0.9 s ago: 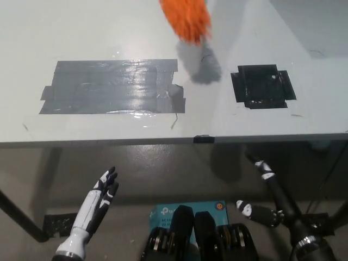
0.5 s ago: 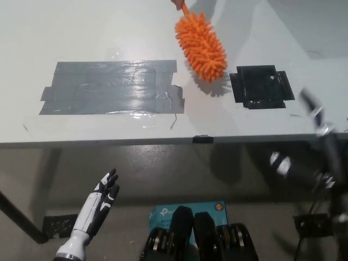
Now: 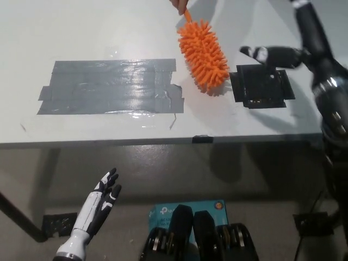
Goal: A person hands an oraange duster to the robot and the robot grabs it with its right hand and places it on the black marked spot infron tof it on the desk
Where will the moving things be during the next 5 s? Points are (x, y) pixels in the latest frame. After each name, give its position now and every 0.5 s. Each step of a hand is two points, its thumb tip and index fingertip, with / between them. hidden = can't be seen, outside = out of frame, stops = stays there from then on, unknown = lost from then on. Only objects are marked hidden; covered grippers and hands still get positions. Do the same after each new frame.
orange duster: (202, 50) (215, 43) (212, 42) (212, 45) (216, 54) (227, 44) (255, 25) (278, 40) (270, 73) (267, 82) (267, 82)
left robot hand: (120, 185)/(115, 169) (121, 184)/(116, 167) (123, 181)/(118, 163) (126, 177)/(121, 159) (127, 175)/(122, 157) (127, 174)/(123, 155) (127, 172)/(123, 152) (128, 170)/(122, 151) stops
right robot hand: (241, 49)/(284, 0) (221, 70)/(241, 20) (203, 70)/(224, 30) (197, 70)/(215, 41) (210, 76)/(218, 54) (221, 65)/(229, 44) (250, 46)/(258, 24) (271, 61)/(281, 40) (260, 86)/(272, 56) (256, 82)/(270, 45) (266, 45)/(295, 11)
human hand: (181, 14)/(185, 8) (190, 11)/(193, 6) (189, 12)/(192, 6) (189, 14)/(192, 9) (193, 23)/(195, 17) outside outside outside outside outside outside

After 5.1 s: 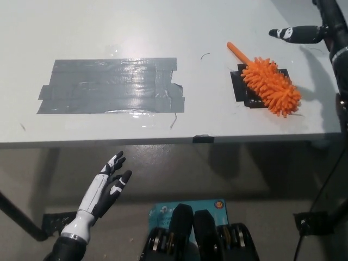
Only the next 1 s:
left robot hand: (130, 171)/(122, 152) (126, 170)/(122, 153) (126, 182)/(124, 165)
right robot hand: (269, 33)/(304, 0) (275, 89)/(313, 28) (254, 174)/(284, 111)

